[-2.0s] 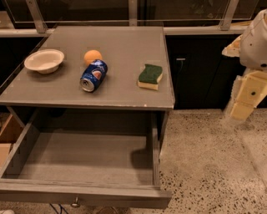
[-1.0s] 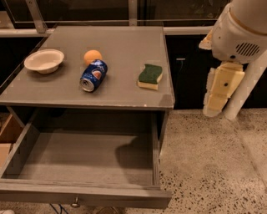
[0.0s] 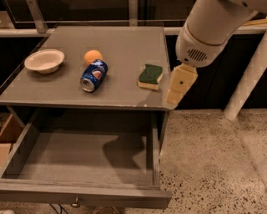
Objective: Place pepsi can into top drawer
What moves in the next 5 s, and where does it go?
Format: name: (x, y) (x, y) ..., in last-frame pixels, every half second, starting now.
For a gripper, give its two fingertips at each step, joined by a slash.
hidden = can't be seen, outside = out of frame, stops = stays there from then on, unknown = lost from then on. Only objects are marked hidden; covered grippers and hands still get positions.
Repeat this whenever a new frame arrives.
robot gripper with yellow fingers: (169, 107)/(179, 47) (164, 102)/(174, 44) (148, 89)/(158, 37) (136, 85)/(146, 36) (125, 81)/(135, 35) (117, 79)/(127, 34) (118, 82)/(125, 36) (109, 82)/(115, 37) (102, 79)/(106, 35) (103, 84)/(106, 39) (102, 90)/(106, 43)

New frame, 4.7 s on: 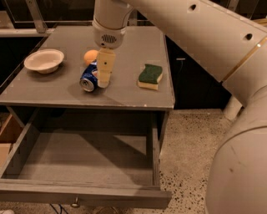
orange fruit: (93, 59) (93, 59) (93, 59) (93, 59) (93, 59) (93, 59) (93, 59) (93, 59) (92, 60) (90, 62) (89, 64)
robot gripper with yellow fingers: (103, 86)/(106, 40) (102, 92)/(105, 44) (103, 94)/(106, 46) (90, 84)/(96, 39) (83, 83)/(90, 40) (83, 85)/(90, 43) (89, 87)/(97, 46) (87, 87)/(95, 48) (88, 88)/(95, 52) (90, 89)/(96, 56) (92, 90)/(97, 61)

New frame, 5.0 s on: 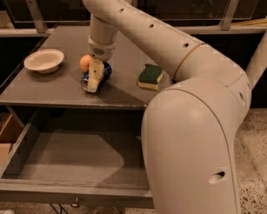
blue pepsi can: (96, 76) (100, 75) (99, 75) (100, 73) (103, 68) (106, 65) (110, 63) (112, 65) (119, 70) (121, 78) (123, 85)
robot gripper with yellow fingers: (92, 90)/(97, 61) (93, 89)/(96, 70) (92, 89)/(96, 70) (93, 87)/(97, 69) (96, 82)/(99, 64) (98, 78)/(103, 60) (102, 76)/(106, 59) (105, 78)/(109, 60) (111, 85)/(115, 66) (113, 94)/(117, 74) (115, 103)/(119, 82)

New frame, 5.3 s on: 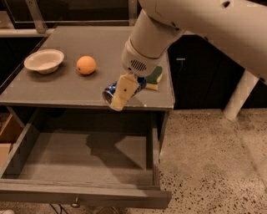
blue pepsi can: (124, 91) (121, 104) (114, 120) (108, 133) (106, 138) (107, 140) (108, 141) (101, 145) (100, 151) (97, 152) (91, 150)
robot gripper with yellow fingers: (116, 109)/(120, 87) (112, 123)/(116, 101) (106, 138)/(110, 117) (100, 151)/(104, 130) (98, 155)/(102, 135) (96, 160)/(101, 138) (96, 161)/(100, 140) (87, 163)/(93, 143) (84, 168)/(90, 149) (81, 168)/(87, 150) (76, 165)/(81, 148)

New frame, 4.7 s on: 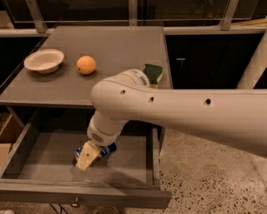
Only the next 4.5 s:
blue pepsi can: (96, 152) (92, 152) (92, 155) (96, 156) (98, 156) (98, 158) (98, 161) stops
robot gripper with yellow fingers: (81, 168)/(86, 150) (76, 166)/(81, 149) (76, 169)/(81, 153) (81, 169)/(86, 153) (82, 169)/(87, 153) (82, 171)/(88, 155) (82, 174)/(87, 158) stops

